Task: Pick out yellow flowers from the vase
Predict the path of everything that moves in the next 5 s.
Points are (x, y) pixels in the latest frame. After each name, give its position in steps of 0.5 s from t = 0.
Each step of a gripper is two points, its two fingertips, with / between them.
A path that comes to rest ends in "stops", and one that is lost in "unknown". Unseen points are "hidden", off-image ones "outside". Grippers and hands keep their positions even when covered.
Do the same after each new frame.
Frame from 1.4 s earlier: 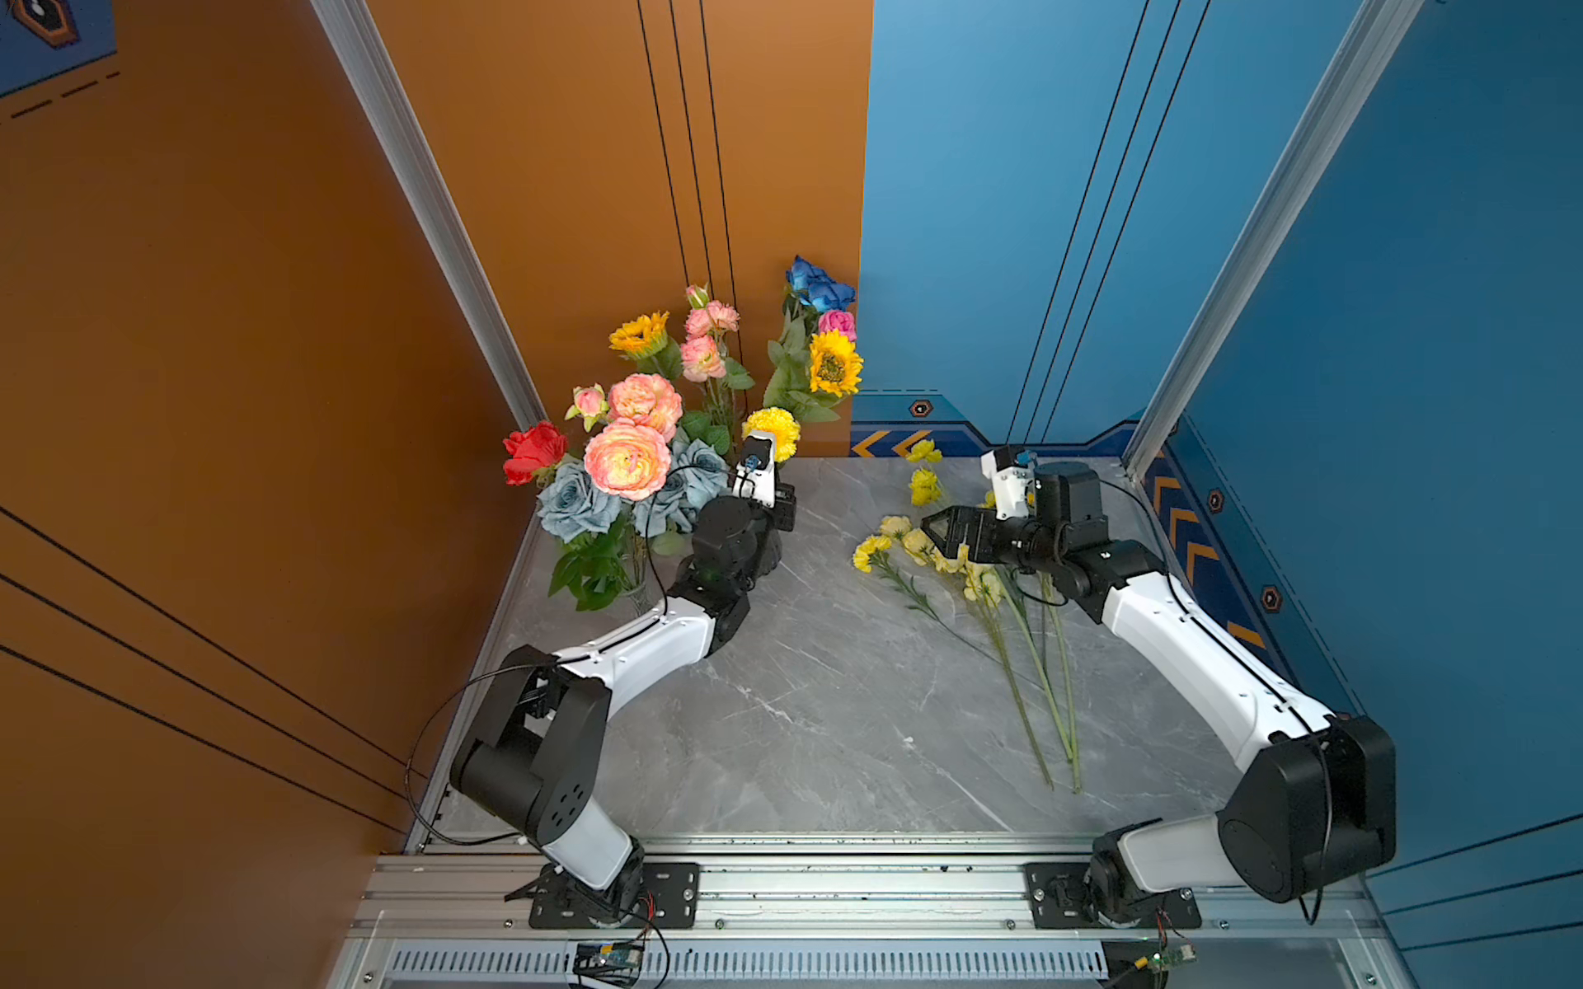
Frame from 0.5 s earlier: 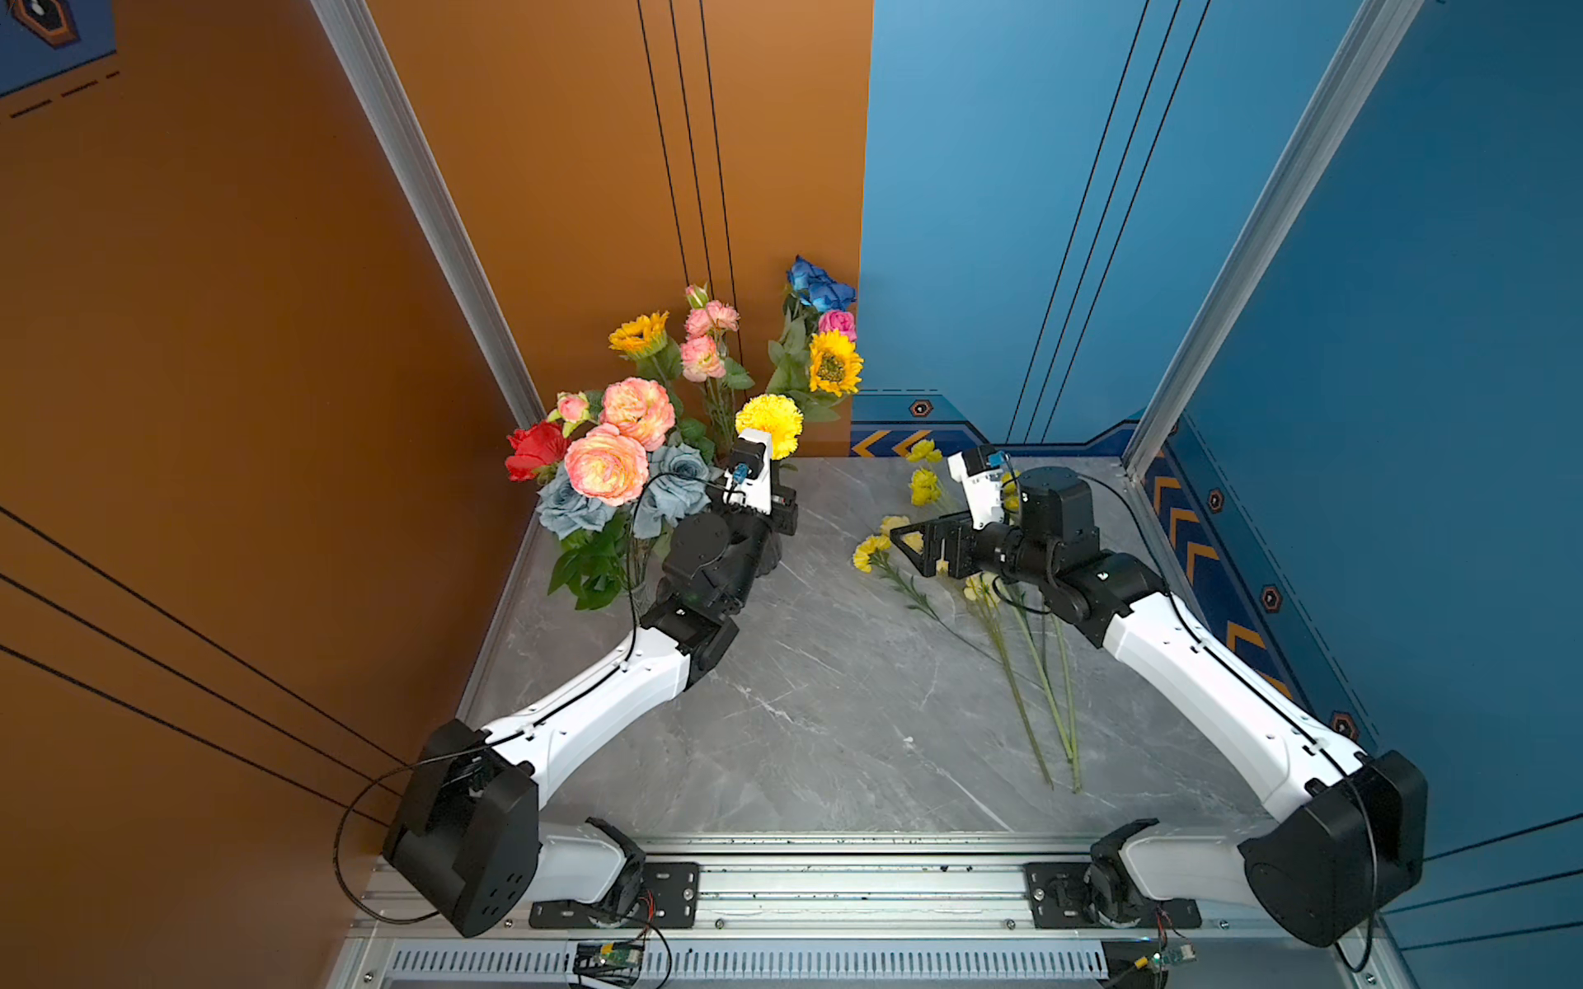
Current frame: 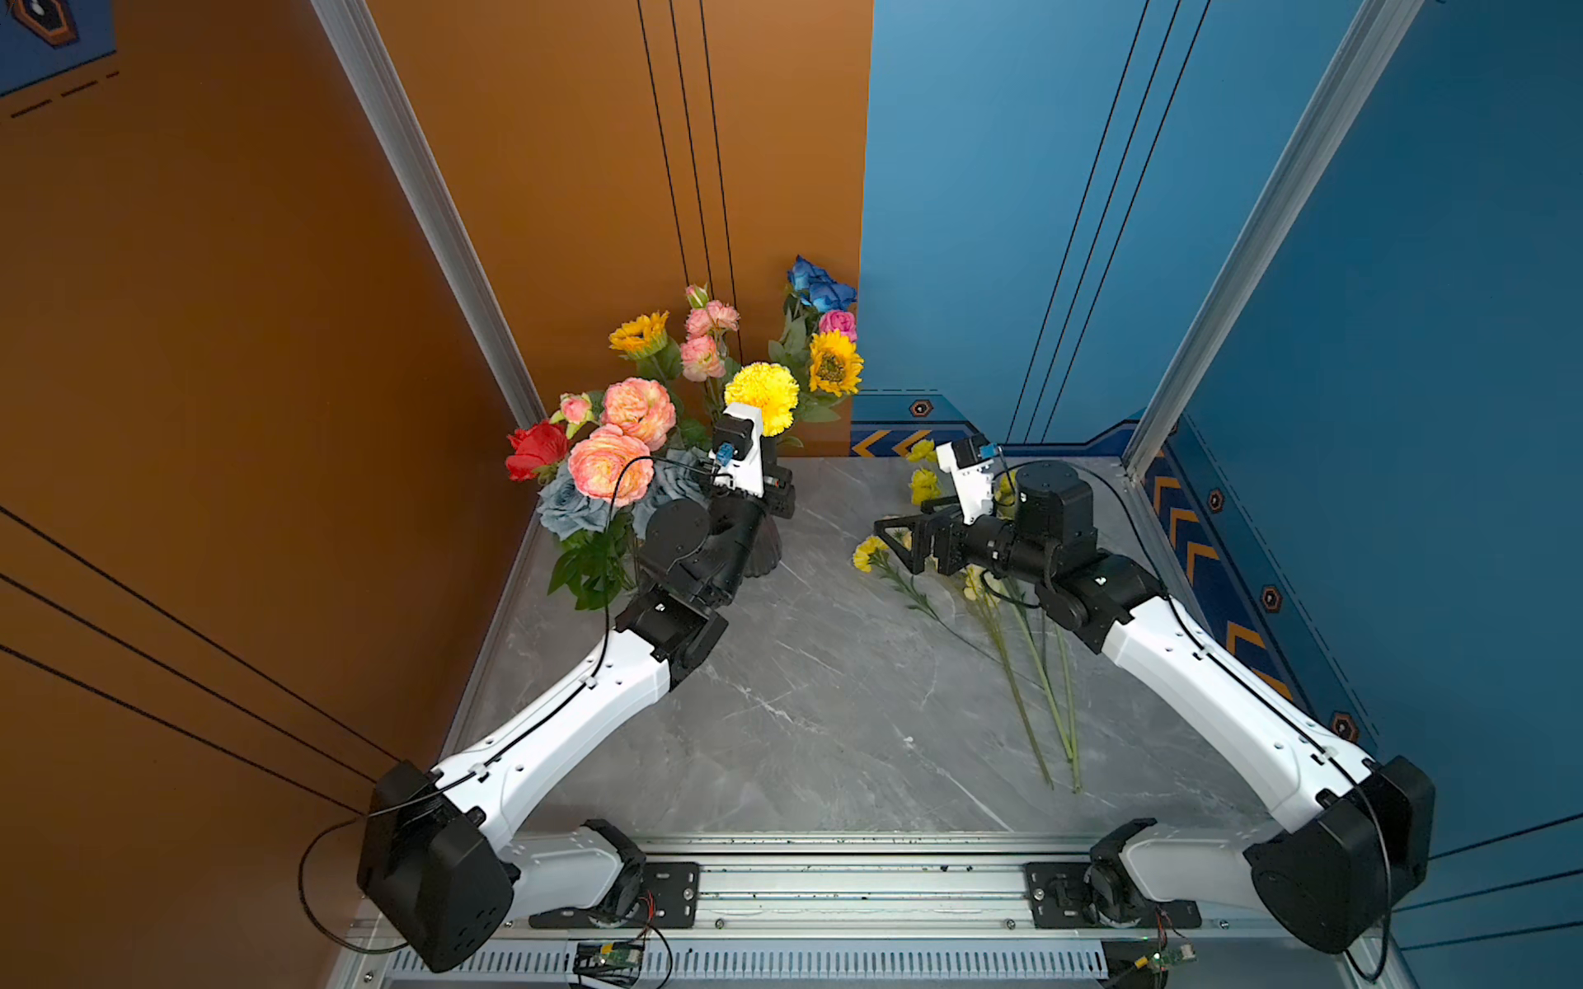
yellow carnation: (762, 435) (764, 435) (766, 435) (765, 437) (783, 437) (831, 404) (906, 412) (962, 476) (992, 571) (994, 588) (997, 608)
robot's left gripper: (773, 415)/(778, 417) (785, 408)/(790, 409) (787, 411)/(793, 413) (782, 424)/(787, 426) (779, 434)/(784, 436) (772, 441)/(804, 452) (753, 434)/(832, 464) (768, 441)/(845, 471) (775, 462)/(849, 494) stops
robot's right gripper: (876, 527)/(921, 507) (846, 487)/(894, 453) (820, 488)/(869, 444) (816, 482)/(858, 437) (817, 478)/(833, 459) (822, 486)/(824, 484) (908, 485)/(911, 484) (990, 541)/(992, 541) (984, 609)/(987, 609) (981, 611)/(995, 608) (964, 577)/(1005, 572)

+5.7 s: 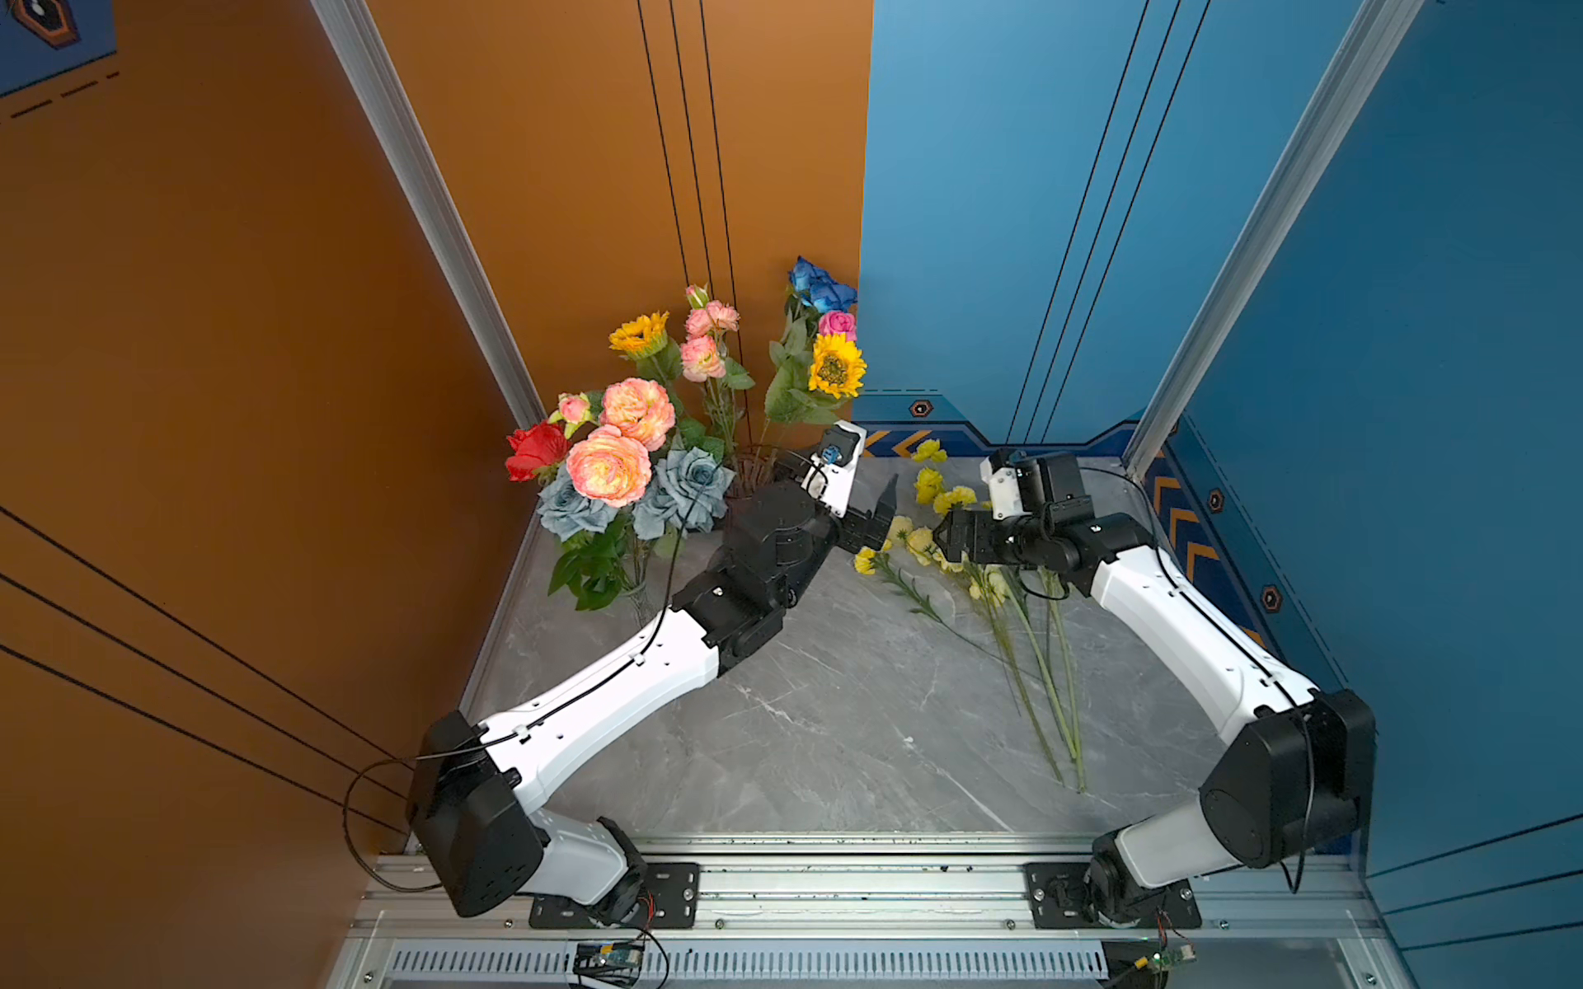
large yellow sunflower: (806, 408) (806, 408) (806, 408) (806, 408) (796, 401) (789, 397) (788, 378) (787, 343) (783, 316) (764, 293) (744, 291)
robot's left gripper: (822, 446)/(893, 477) (795, 446)/(859, 466) (772, 429)/(813, 435) (784, 417)/(811, 421) (788, 413)/(790, 414) (782, 414)/(785, 414) (787, 398)/(791, 398) (775, 357)/(778, 358) (793, 330)/(797, 331) (784, 311)/(789, 311) (767, 331)/(772, 332)
robot's right gripper: (935, 535)/(992, 538) (948, 530)/(1001, 538) (946, 532)/(995, 543) (950, 528)/(996, 540) (950, 529)/(996, 542) (948, 528)/(994, 541) (935, 532)/(980, 542) (917, 532)/(962, 535) (892, 523)/(935, 510) (882, 492)/(927, 463) (859, 469)/(908, 418)

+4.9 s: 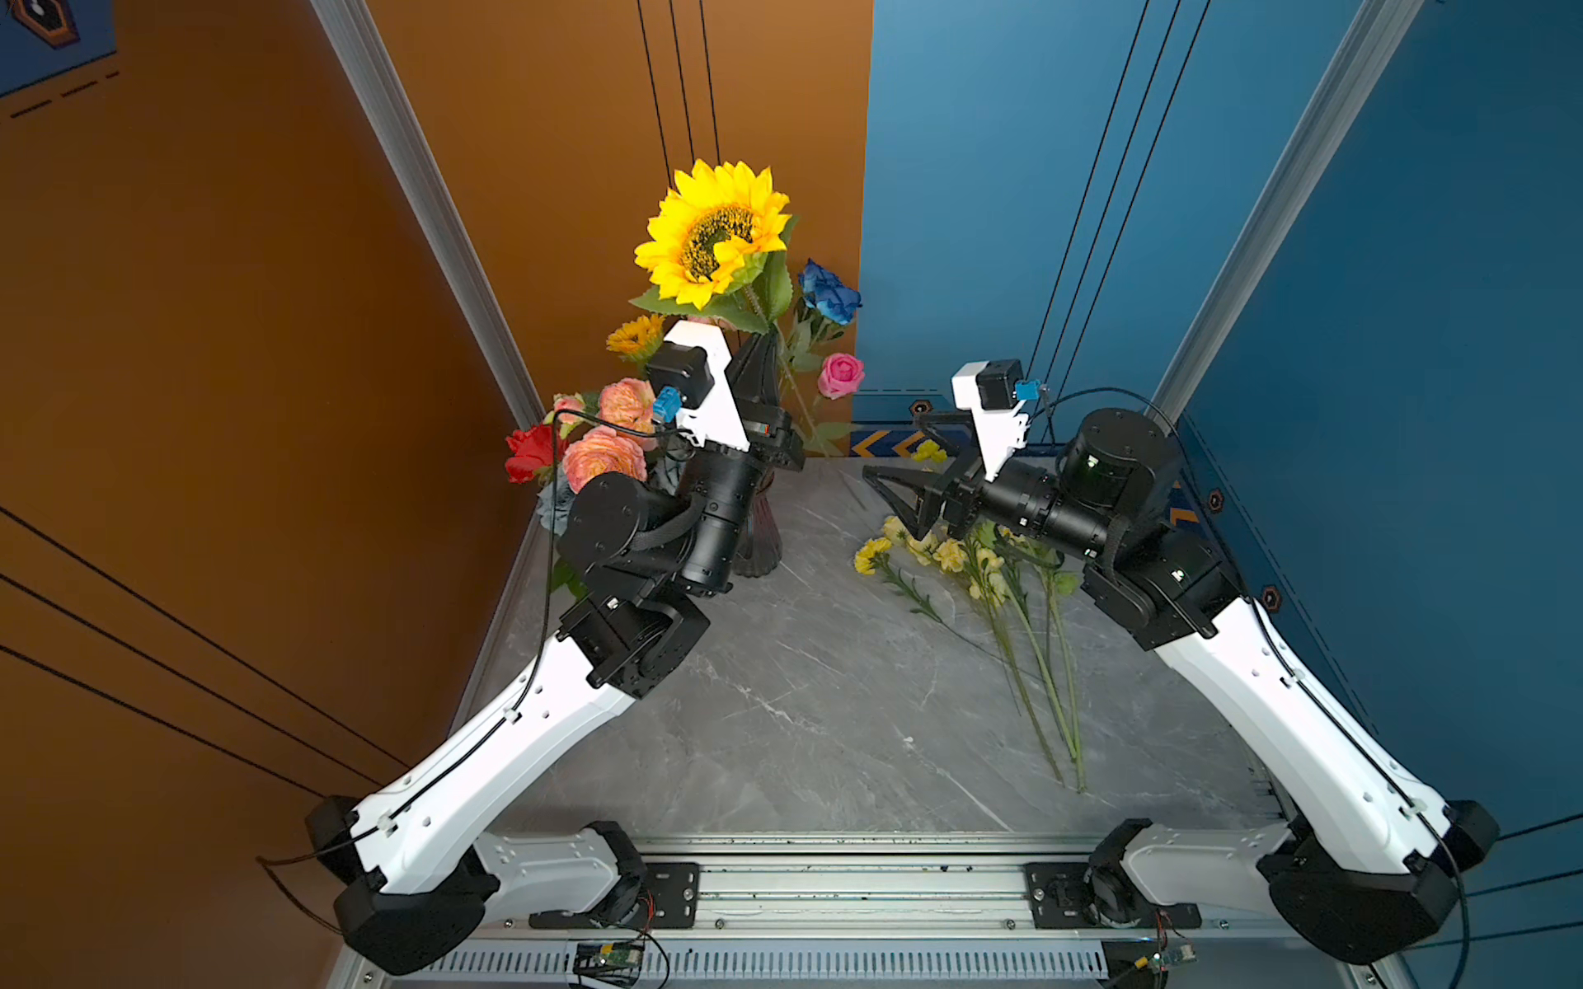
large yellow sunflower: (740, 287) (774, 319) (770, 360) (844, 349) (998, 401) (982, 483) (978, 534) (959, 566) (950, 576) stops
robot's left gripper: (770, 329)/(775, 330) (809, 375)/(813, 376) (812, 409)/(816, 410) (779, 413)/(865, 432) (786, 353)/(880, 370) (822, 350)/(916, 366) (822, 390)/(911, 404) (785, 374)/(876, 379) (759, 359)/(848, 360) (745, 286)/(843, 284) (694, 261)/(793, 252)
robot's right gripper: (865, 470)/(914, 421) (834, 462)/(879, 412) (817, 462)/(827, 449) (867, 443)/(869, 441) (991, 476)/(994, 475) (980, 537)/(983, 537) (989, 569)/(994, 568) (982, 574)/(1012, 568) (980, 518)/(1035, 510) (871, 515)/(909, 496) (778, 456)/(806, 446)

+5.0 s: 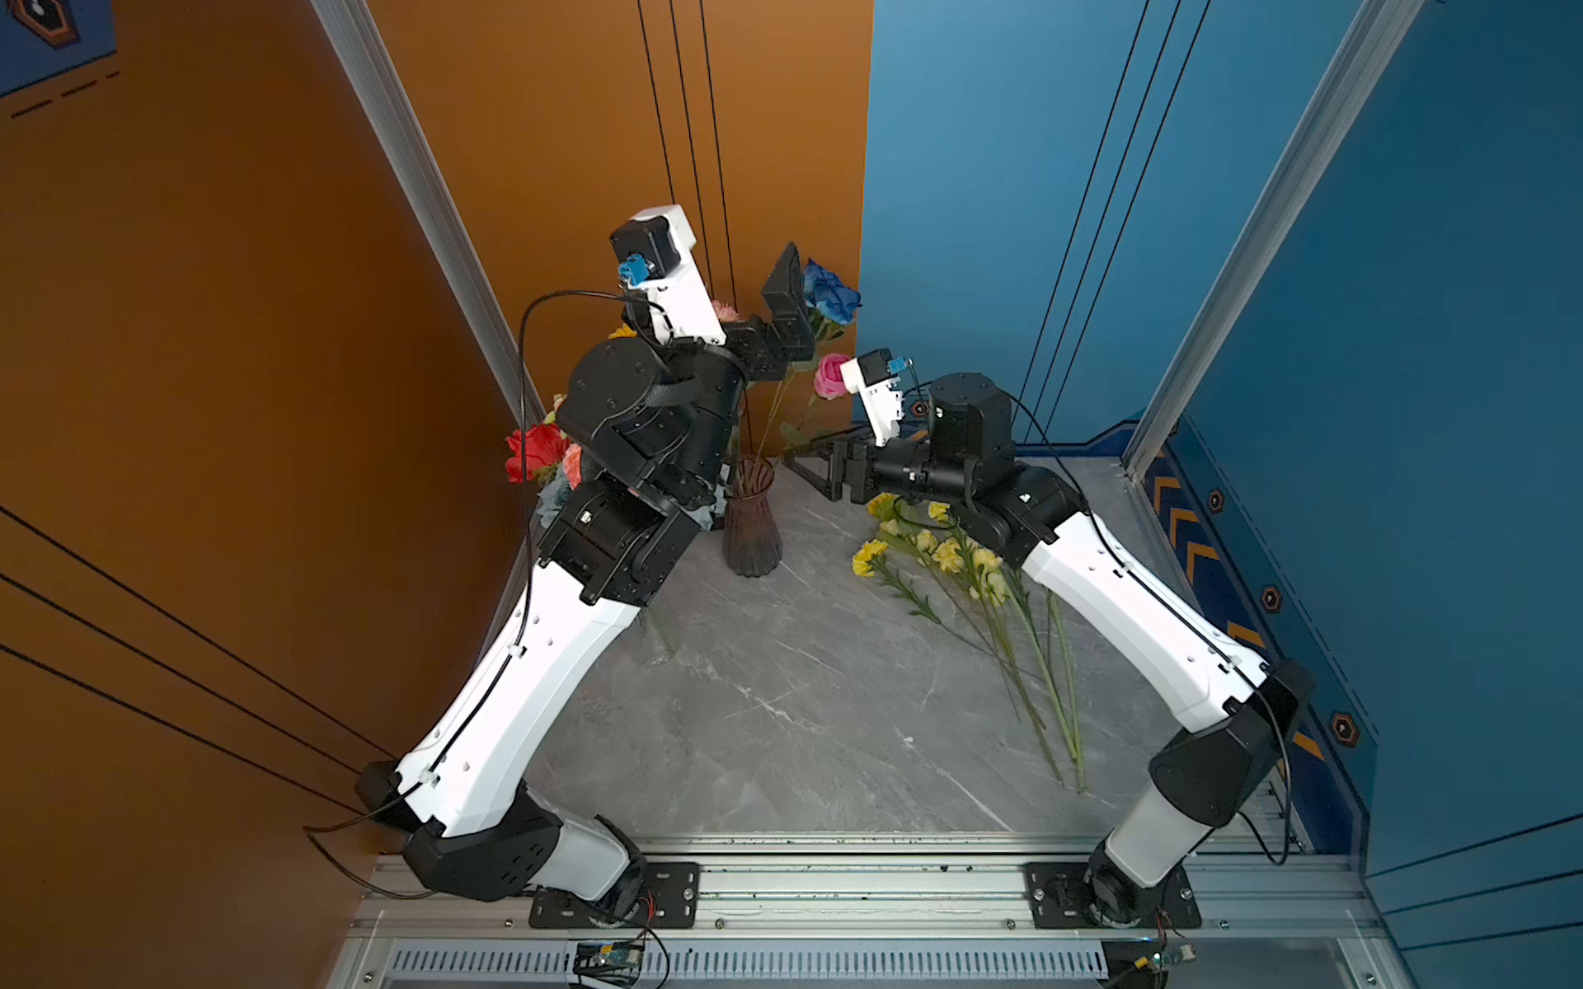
robot's left gripper: (693, 260)/(793, 251) (683, 272)/(783, 266) (699, 297)/(796, 296) (708, 310)/(802, 311) (703, 326)/(797, 328) (707, 341)/(798, 346) (703, 343)/(794, 347) (697, 347)/(787, 351) (694, 350)/(785, 355) (703, 354)/(791, 356) (665, 278)/(759, 252)
robot's right gripper: (783, 458)/(811, 448) (703, 440)/(729, 435) (713, 426)/(737, 426) (707, 448)/(726, 447) (698, 459)/(713, 458) (705, 459)/(715, 457) (708, 461)/(711, 460) (709, 461)/(710, 461) (713, 456)/(714, 456) (722, 458)/(725, 457) (717, 427)/(738, 422)

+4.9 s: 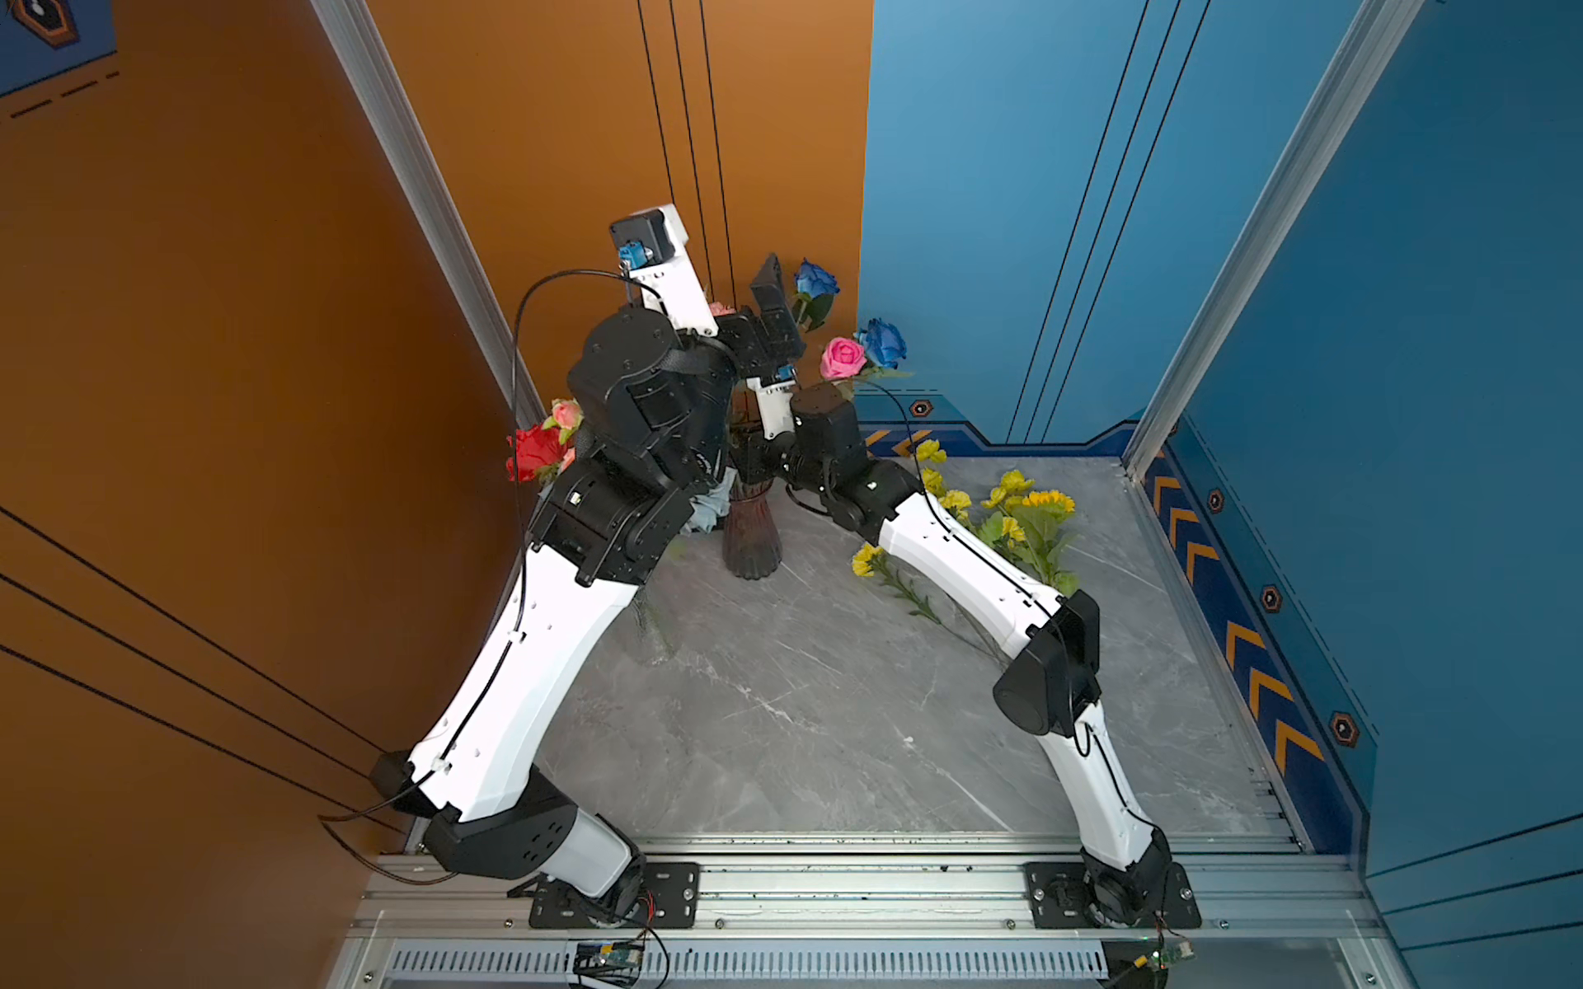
robot's left gripper: (679, 279)/(774, 262) (631, 248)/(724, 212) (661, 296)/(744, 268) (716, 360)/(789, 334) (809, 436)/(890, 444) (762, 561)/(833, 557) (726, 582)/(791, 569) (701, 580)/(761, 559) (680, 591)/(735, 565) (670, 581)/(723, 553) (665, 582)/(717, 554)
robot's right gripper: (718, 433)/(735, 428) (728, 444)/(770, 432) (752, 434)/(796, 423) (797, 457)/(843, 448) (825, 520)/(876, 519) (854, 494)/(899, 506) (807, 483)/(839, 507) (757, 464)/(785, 485) (750, 475)/(779, 495) (755, 498)/(787, 516) (754, 504)/(788, 516)

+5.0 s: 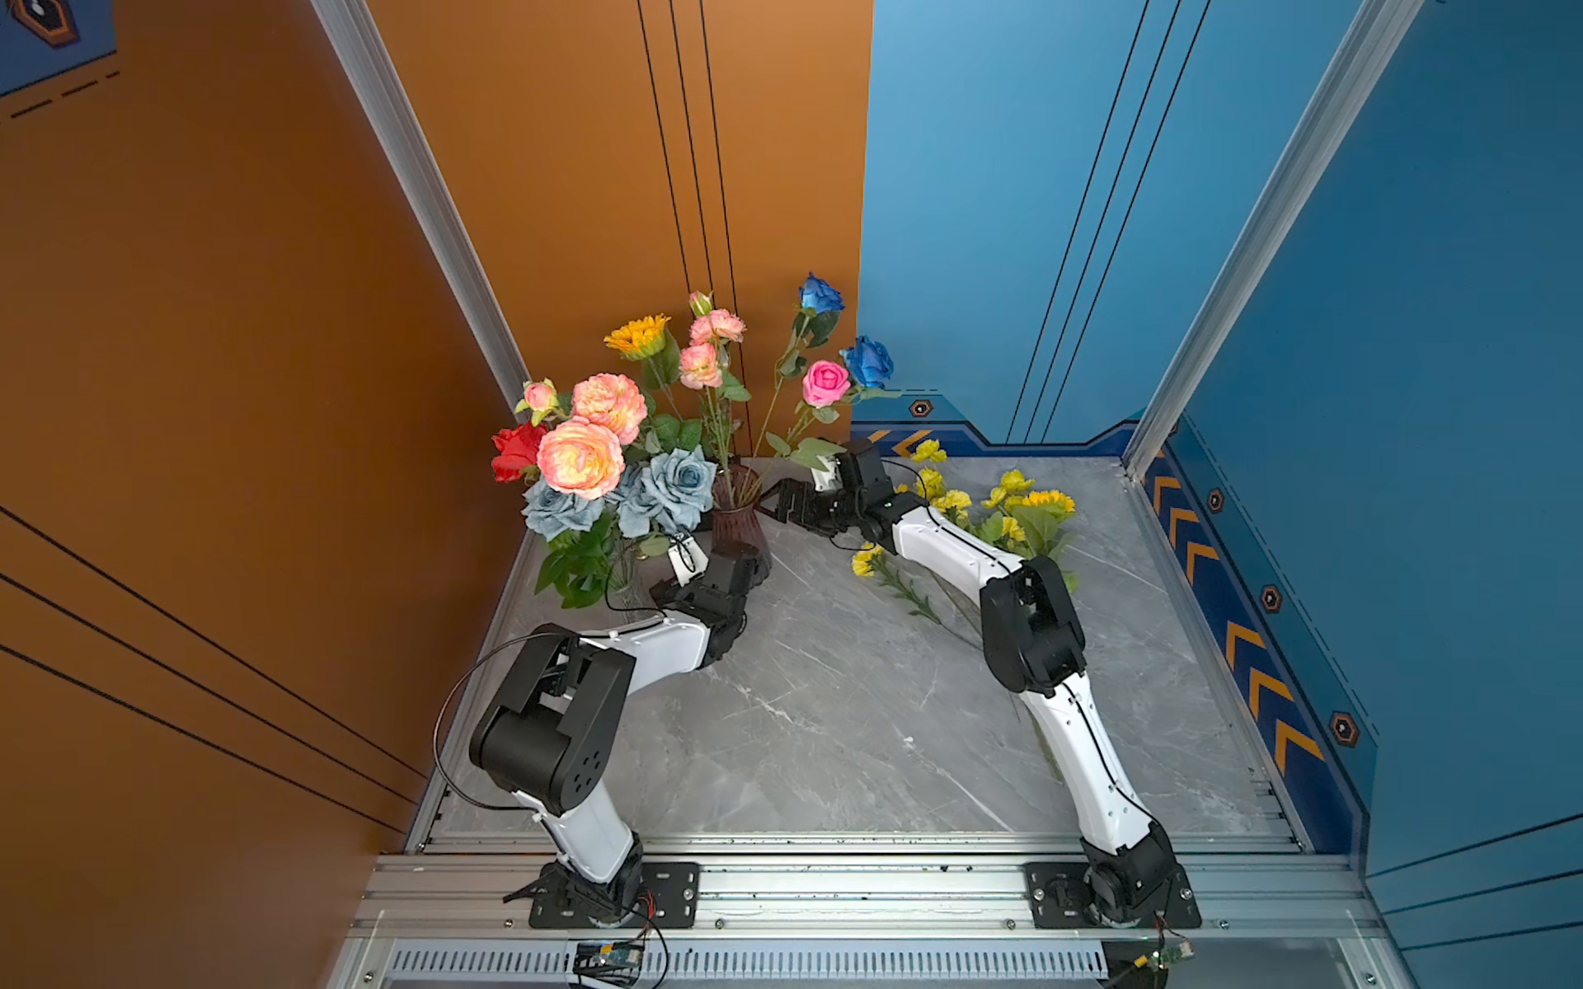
robot's left gripper: (665, 582)/(717, 554) (663, 581)/(714, 553) (710, 565)/(768, 548) (747, 577)/(808, 571) (796, 544)/(864, 555) (687, 392)/(768, 389) (583, 331)/(654, 304) (576, 334)/(641, 304) (638, 325)/(702, 304) (648, 324)/(713, 306) (659, 347)/(723, 330)
robot's right gripper: (754, 504)/(788, 516) (755, 490)/(790, 502) (769, 492)/(806, 502) (797, 482)/(838, 490) (864, 437)/(919, 433) (831, 339)/(896, 326) (703, 383)/(764, 366) (677, 397)/(735, 387) (691, 399)/(731, 404) (693, 418)/(724, 426) (694, 437)/(716, 441)

